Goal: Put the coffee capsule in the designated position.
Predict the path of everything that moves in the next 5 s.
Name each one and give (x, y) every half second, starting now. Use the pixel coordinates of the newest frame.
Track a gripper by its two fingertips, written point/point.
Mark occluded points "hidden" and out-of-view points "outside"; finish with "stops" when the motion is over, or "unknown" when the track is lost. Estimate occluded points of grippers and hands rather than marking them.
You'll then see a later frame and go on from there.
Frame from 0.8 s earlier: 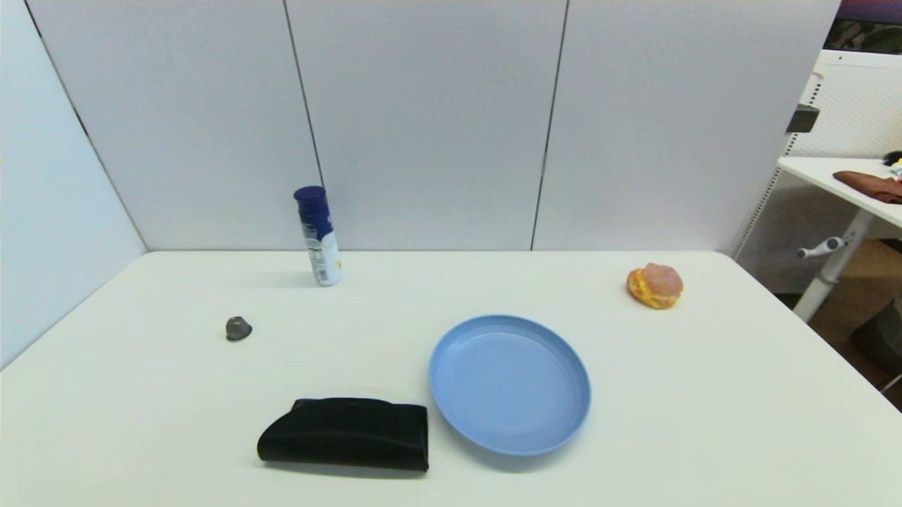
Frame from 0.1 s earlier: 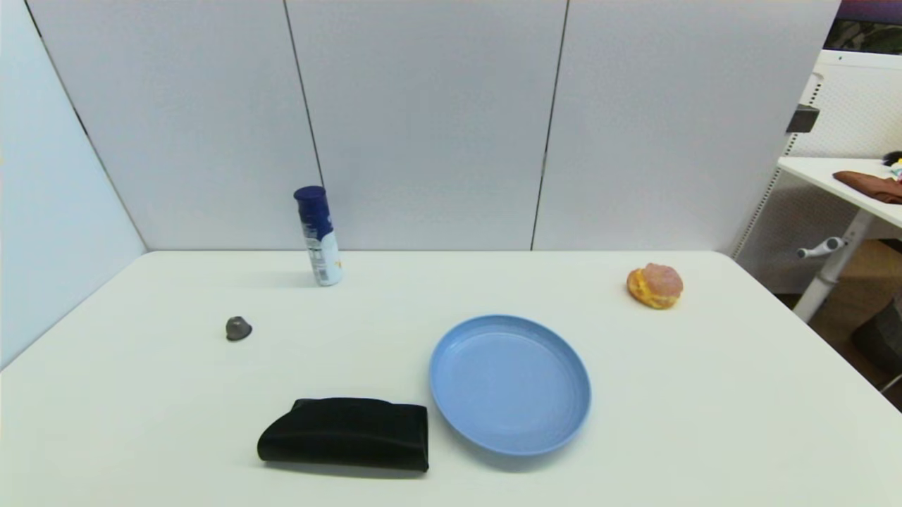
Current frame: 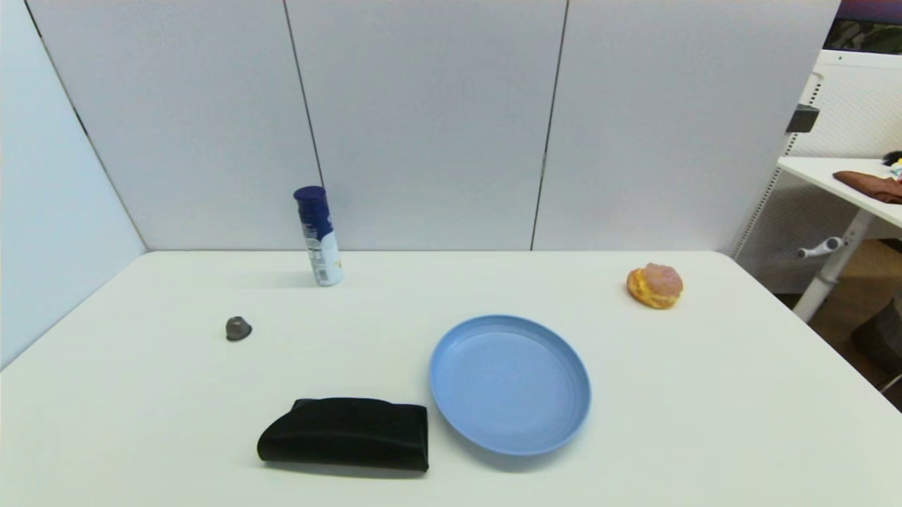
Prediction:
small grey coffee capsule: (238, 328) (238, 328) (238, 328) (238, 328) (238, 328) (238, 328) (238, 328) (238, 328) (238, 328) (237, 328) (246, 309)
robot's left gripper: outside outside/(87, 347) (120, 236)/(202, 237) (174, 289)/(243, 293) (191, 304)/(255, 308) (185, 315)/(250, 319) (192, 318)/(254, 321) (196, 320)/(258, 324) (199, 321)/(261, 325) (220, 323)/(247, 324) (230, 323)/(238, 323)

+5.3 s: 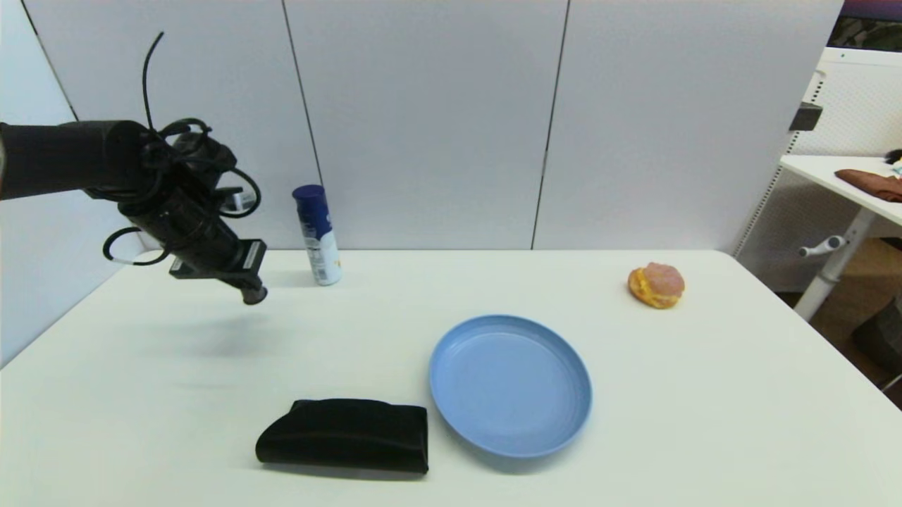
small grey coffee capsule: (254, 293) (384, 259) (467, 273) (484, 280) (491, 292) stops
robot's left gripper: (253, 283)/(261, 283) (387, 254)/(393, 254) (467, 262)/(473, 263) (481, 271)/(488, 273) (480, 279)/(499, 284) (464, 267)/(505, 276) (353, 224)/(407, 244) (127, 331)/(202, 366) outside outside outside

